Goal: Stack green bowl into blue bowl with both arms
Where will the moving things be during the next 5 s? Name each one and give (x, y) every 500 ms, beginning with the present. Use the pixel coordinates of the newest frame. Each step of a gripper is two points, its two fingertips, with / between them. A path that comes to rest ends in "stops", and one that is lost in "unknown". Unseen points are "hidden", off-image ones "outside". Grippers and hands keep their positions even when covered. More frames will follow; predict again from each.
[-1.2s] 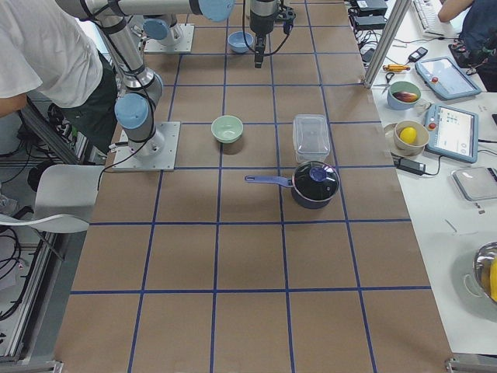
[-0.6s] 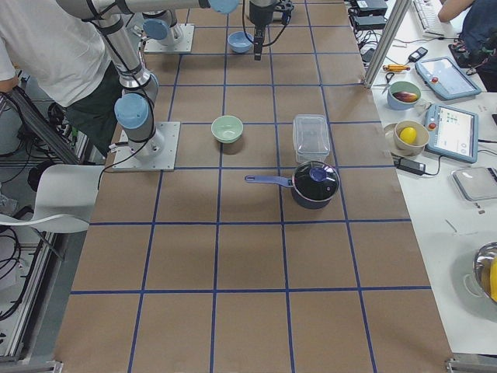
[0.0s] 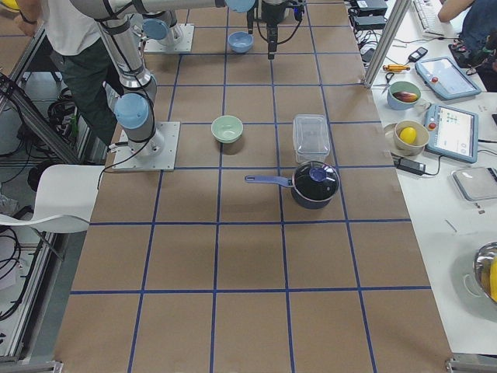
green bowl: (227, 129) (227, 129) (227, 129) (227, 129) (227, 129) (228, 130) (229, 130) (246, 110) (265, 88) (261, 83) (258, 79)
blue bowl: (240, 42) (240, 42) (240, 42) (247, 48) (255, 56) (256, 65) (255, 75) hidden hidden hidden hidden
right gripper: (271, 60)/(271, 55) (271, 68)/(272, 63) (272, 75)/(274, 70) (260, 101)/(262, 96) (245, 132)/(247, 126) (238, 139)/(239, 134) (232, 142)/(233, 139) (247, 122)/(248, 119) (263, 100)/(264, 97) (260, 93)/(261, 90) (257, 86)/(258, 83)
left gripper: (250, 34)/(250, 30) (245, 43)/(245, 38) (241, 51)/(240, 46) (247, 55)/(246, 51) (256, 58)/(255, 55) (259, 68)/(259, 65) (262, 79)/(262, 76) (262, 80)/(262, 77) (262, 80)/(262, 76) (262, 75)/(261, 71) (262, 69)/(261, 65)

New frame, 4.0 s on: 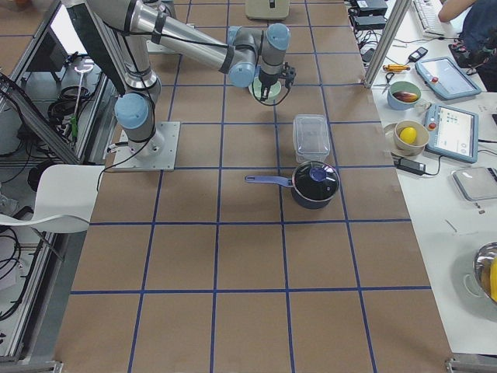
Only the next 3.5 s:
green bowl: (265, 88) (261, 83) (258, 79) (254, 75) stops
right gripper: (263, 100)/(264, 97) (260, 93)/(261, 90) (257, 86)/(258, 83) (254, 79)/(256, 76) (259, 80)/(261, 75) (263, 72)/(264, 67) (267, 62)/(268, 57) (269, 56)/(269, 51)
left gripper: (262, 80)/(262, 76) (262, 75)/(261, 71) (262, 69)/(261, 65) (262, 64)/(261, 59) (262, 55)/(262, 50) (264, 47)/(263, 43) (265, 40)/(265, 36) (266, 36)/(266, 32)

